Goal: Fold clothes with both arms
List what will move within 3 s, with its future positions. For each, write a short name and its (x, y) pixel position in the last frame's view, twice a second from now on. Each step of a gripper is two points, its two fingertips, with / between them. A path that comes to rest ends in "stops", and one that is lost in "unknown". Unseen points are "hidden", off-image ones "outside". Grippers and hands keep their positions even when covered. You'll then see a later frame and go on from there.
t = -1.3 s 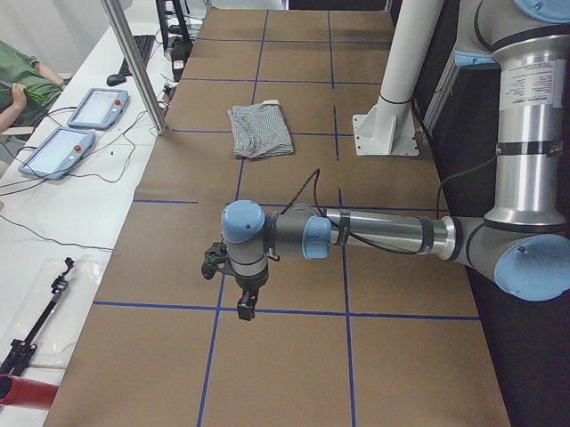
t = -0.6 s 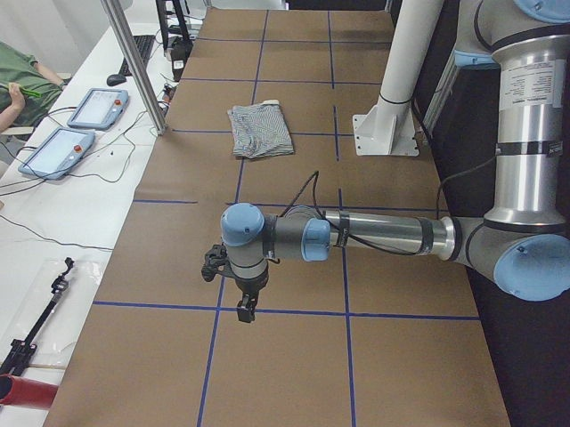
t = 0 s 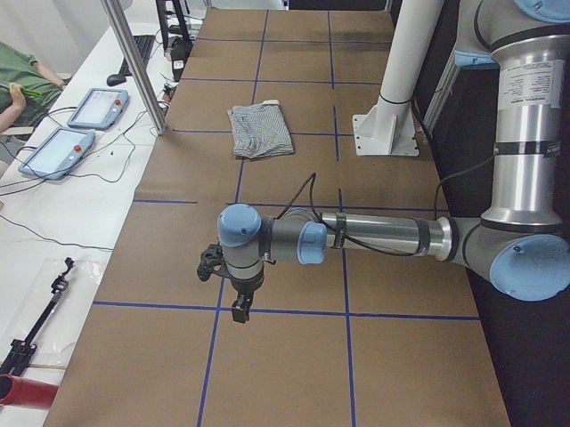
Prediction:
robot's left gripper: (245, 318)/(256, 288) (241, 321)/(249, 290) (242, 318)/(250, 286) (242, 317)/(249, 286) (239, 313)/(247, 281) (232, 307)/(242, 276) (232, 306)/(241, 275)

